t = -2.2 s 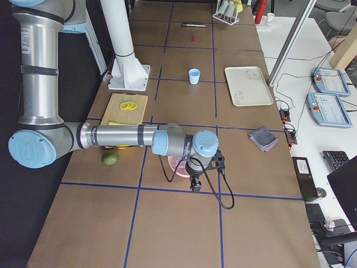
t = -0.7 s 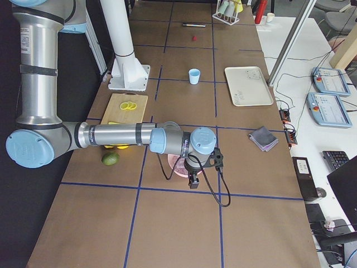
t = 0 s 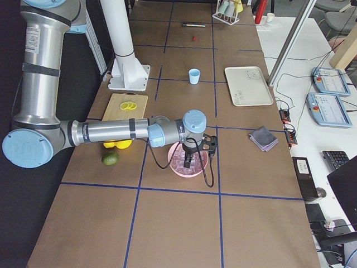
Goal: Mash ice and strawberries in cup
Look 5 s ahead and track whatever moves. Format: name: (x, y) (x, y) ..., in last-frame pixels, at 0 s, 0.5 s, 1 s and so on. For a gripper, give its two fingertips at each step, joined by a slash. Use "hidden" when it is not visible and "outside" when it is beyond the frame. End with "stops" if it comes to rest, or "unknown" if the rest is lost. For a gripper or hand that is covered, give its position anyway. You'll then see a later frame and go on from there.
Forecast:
clear ice cube: (177, 162) (177, 162) (177, 162) (178, 160) (181, 151) (186, 127) (190, 99) (192, 85) (193, 71) hidden hidden
robot's right gripper: (191, 148)/(188, 165) (188, 145)/(182, 159) (185, 146)/(180, 159) (185, 150)/(180, 162) (184, 151)/(183, 155) (189, 125)/(188, 128) (194, 85)/(193, 88) (197, 64)/(195, 67) (197, 67)/(195, 69) (196, 67)/(192, 73) (202, 66)/(195, 77)

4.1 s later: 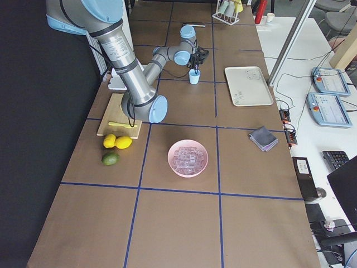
robot's right gripper: (196, 67)/(195, 70) (197, 66)/(191, 73) (202, 68)/(195, 79) (200, 95)/(196, 108) (197, 122)/(196, 137) (197, 140)/(199, 156) (194, 144)/(196, 159) (192, 147)/(194, 161) (191, 150)/(194, 163) (191, 154)/(194, 166) (191, 157)/(193, 165)

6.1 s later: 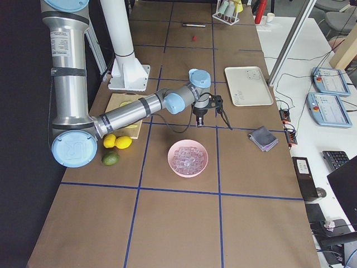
clear ice cube: (200, 125) (198, 93) (195, 71) (194, 70) hidden hidden hidden hidden hidden hidden hidden
robot's right gripper: (199, 123)/(199, 126) (199, 83)/(198, 86) (197, 68)/(196, 70) (196, 69)/(194, 71) (196, 67)/(192, 73) (203, 66)/(197, 77) (207, 91)/(202, 104) (194, 125)/(193, 140) (189, 144)/(189, 160) (188, 151)/(188, 167) (188, 155)/(188, 168)

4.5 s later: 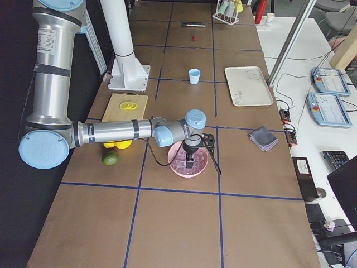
clear ice cube: (189, 169) (189, 169) (189, 169) (189, 169) (189, 167) (190, 156) (196, 121) (196, 101) (196, 83) (196, 67) (195, 69)
robot's right gripper: (188, 151)/(188, 166) (188, 155)/(188, 168) (187, 160)/(187, 169) (187, 159)/(187, 168) (187, 160)/(187, 166) (188, 157)/(188, 161) (197, 119)/(196, 123) (197, 81)/(196, 84) (198, 64)/(196, 67) (199, 66)/(197, 68) (196, 67)/(194, 70)

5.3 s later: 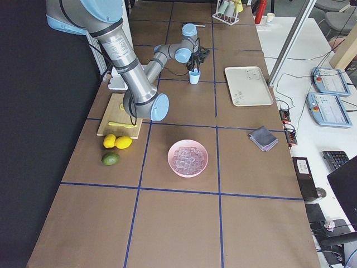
red strawberry: hidden hidden hidden hidden (194, 38) (194, 38) (194, 38) (194, 38) (195, 38) (196, 44) (198, 54)
robot's left gripper: outside/(199, 2) outside/(199, 2) (200, 9)/(199, 13) (198, 23)/(197, 27) (195, 30)/(194, 36) (193, 34)/(192, 40) (193, 36)/(192, 41) (194, 38)/(193, 41) (194, 39)/(193, 41) (198, 40)/(198, 42) (199, 53)/(199, 54)
robot's right gripper: (197, 64)/(193, 71) (198, 62)/(192, 72) (207, 68)/(199, 80) (209, 93)/(204, 107) (203, 108)/(200, 124) stops

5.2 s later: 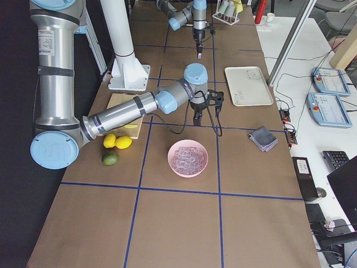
robot's left gripper: (199, 58)/(199, 60) (195, 66)/(196, 67) (193, 67)/(194, 69) (194, 59)/(196, 63) (201, 37)/(200, 40) (203, 21)/(203, 24) (200, 21)/(200, 25) (197, 23)/(197, 26) (196, 23)/(197, 27) (195, 24)/(196, 28) (195, 25)/(195, 29)

